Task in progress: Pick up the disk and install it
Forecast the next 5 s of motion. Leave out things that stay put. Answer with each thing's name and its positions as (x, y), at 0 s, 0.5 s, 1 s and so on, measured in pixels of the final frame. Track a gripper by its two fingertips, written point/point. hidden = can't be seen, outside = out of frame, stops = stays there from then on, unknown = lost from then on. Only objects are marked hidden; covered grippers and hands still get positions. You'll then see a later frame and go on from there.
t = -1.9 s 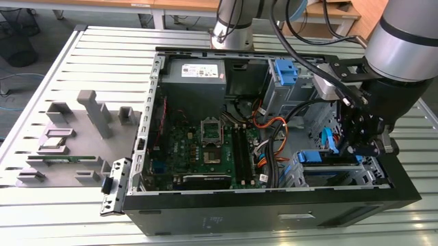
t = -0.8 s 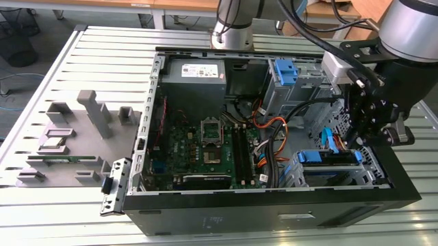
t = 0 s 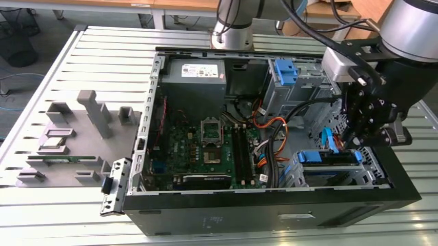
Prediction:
gripper: (348, 140)/(352, 147) (341, 141)/(345, 147) (339, 140)/(342, 147) (338, 138)/(341, 145) (336, 135)/(339, 142) (337, 134)/(340, 141) (341, 135)/(344, 142) (346, 135)/(349, 142) (350, 137)/(353, 144) (353, 140)/(356, 148) (353, 141)/(356, 149)

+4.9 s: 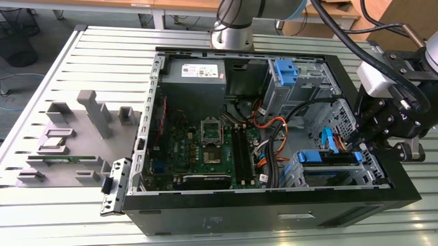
gripper: (353, 141)/(356, 149) (353, 141)/(356, 149) (353, 141)/(356, 149) (354, 144)/(355, 146) (355, 145)/(355, 145) (354, 145)/(354, 145) (353, 147)/(353, 147) (352, 148)/(352, 149) stops

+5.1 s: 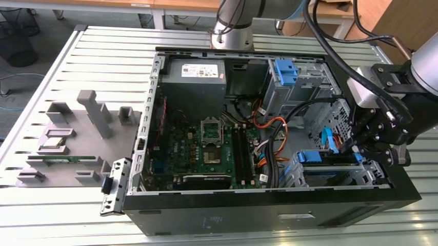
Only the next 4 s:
gripper: (349, 150)/(349, 150) (349, 150)/(349, 150) (351, 148)/(351, 148) (355, 143)/(355, 143) (357, 141)/(357, 141) (353, 141)/(353, 142) (347, 142)/(347, 142) stops

